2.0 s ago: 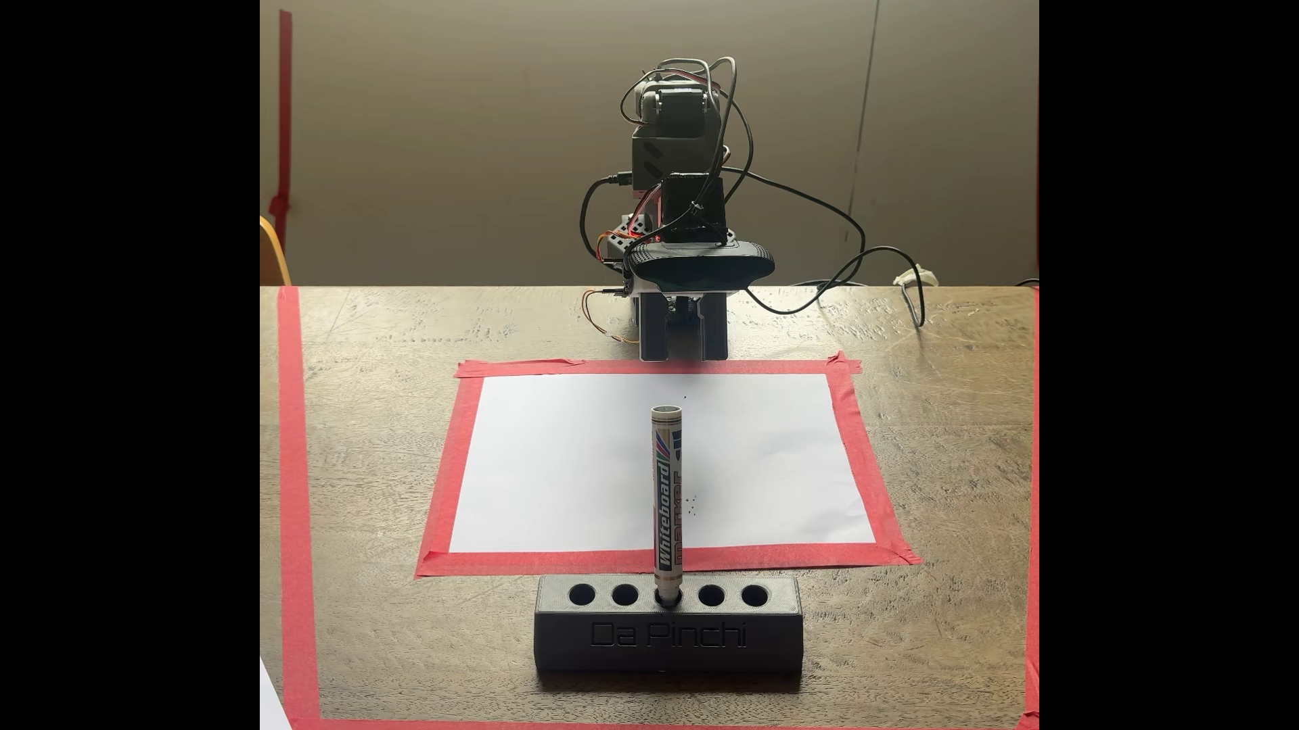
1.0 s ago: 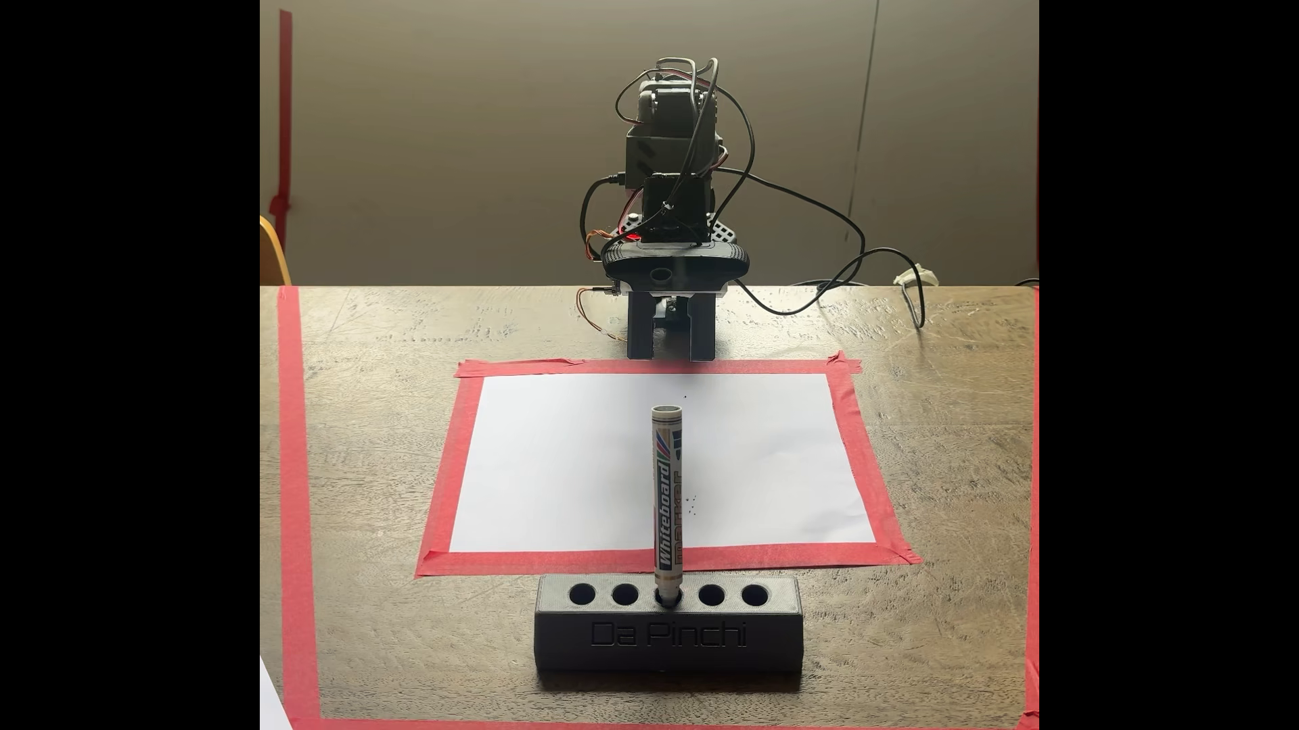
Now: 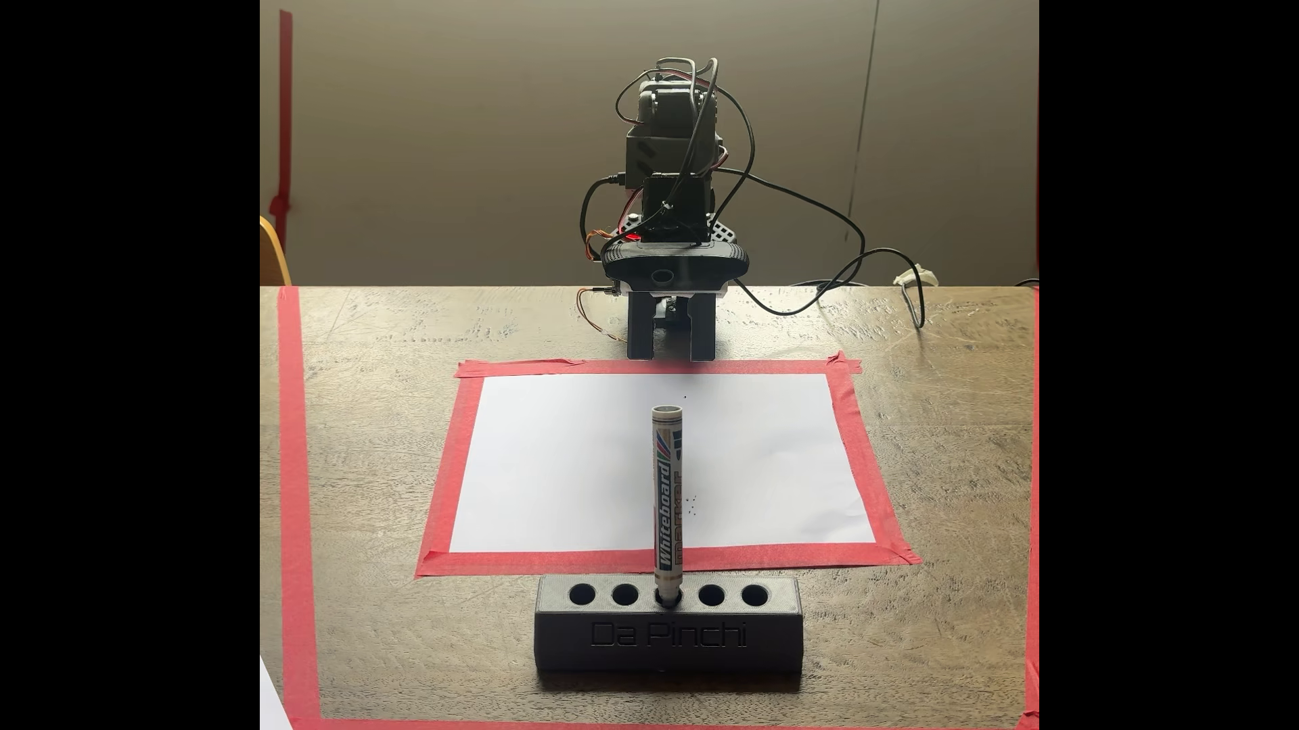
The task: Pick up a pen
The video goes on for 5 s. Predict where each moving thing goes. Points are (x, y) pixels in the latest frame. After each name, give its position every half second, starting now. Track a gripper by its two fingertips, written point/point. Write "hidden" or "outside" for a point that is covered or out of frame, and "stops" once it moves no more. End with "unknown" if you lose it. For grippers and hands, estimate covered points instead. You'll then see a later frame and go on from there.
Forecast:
black parallel gripper: (639, 357)/(702, 359) (639, 316)/(704, 318) (635, 278)/(710, 280) (647, 343)/(725, 345) (647, 392)/(725, 394) (628, 427)/(706, 429) (615, 434)/(696, 438) (615, 438)/(693, 441) (618, 442)/(692, 445) (621, 444)/(695, 446) (633, 441)/(709, 443)

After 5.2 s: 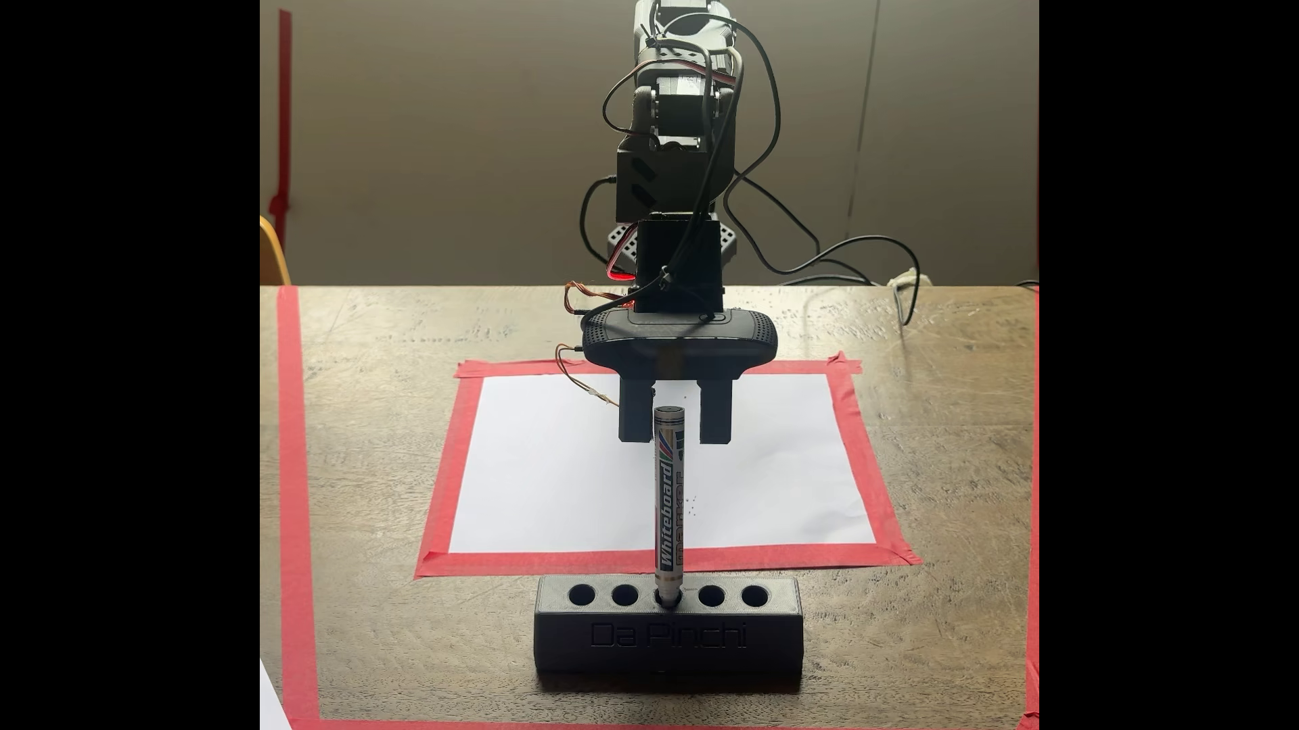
whiteboard marker: (670, 513) (669, 513) (668, 513) (668, 513) (668, 513) (668, 513) (667, 513) (667, 513) (667, 501) (664, 440) (658, 410)
black parallel gripper: (637, 440)/(714, 442) (632, 439)/(708, 442) (627, 439)/(701, 442) (624, 439)/(696, 442) (628, 440)/(696, 442) (629, 440)/(696, 442) (633, 440)/(692, 442) (638, 439)/(692, 441) (641, 425)/(694, 427) (639, 361)/(692, 363) (634, 343)/(685, 344)

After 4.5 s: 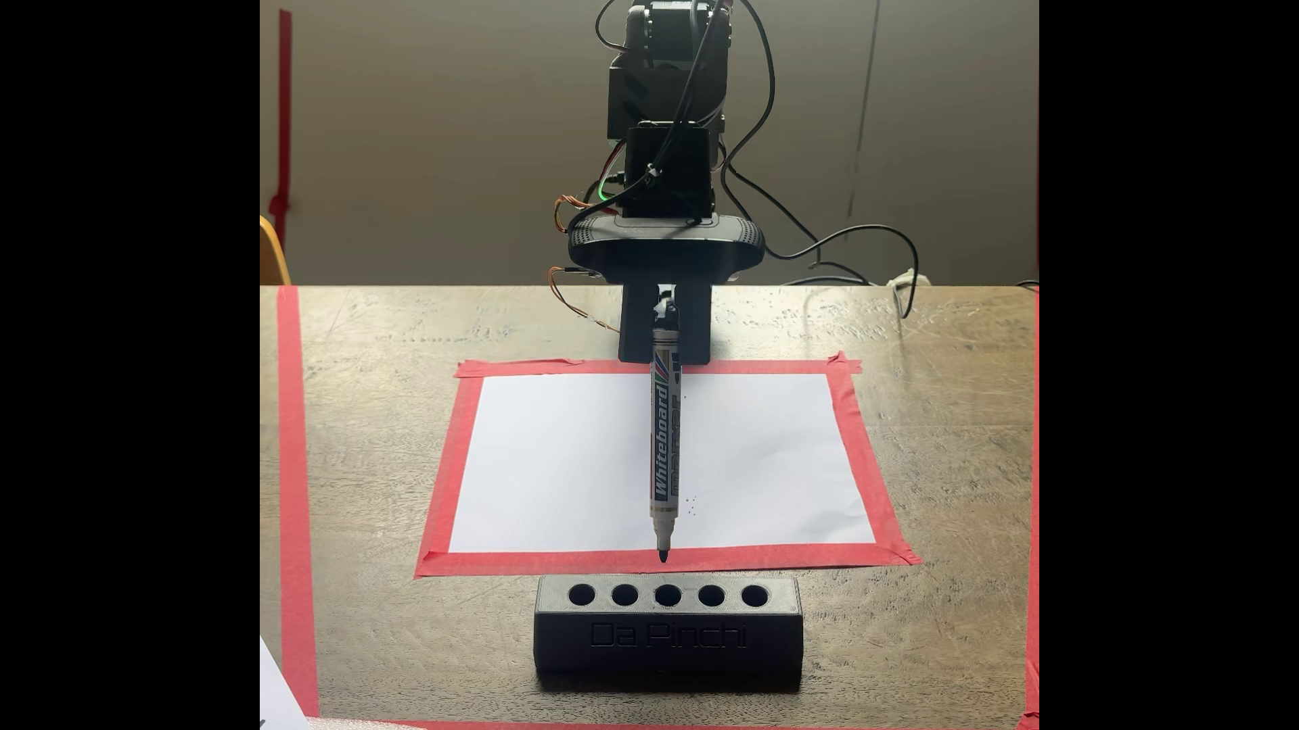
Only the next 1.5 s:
whiteboard marker: (664, 440) (658, 410) (652, 379) (645, 349)
black parallel gripper: (639, 361)/(692, 363) (634, 343)/(685, 344) (629, 324)/(679, 325) (623, 306)/(672, 306)

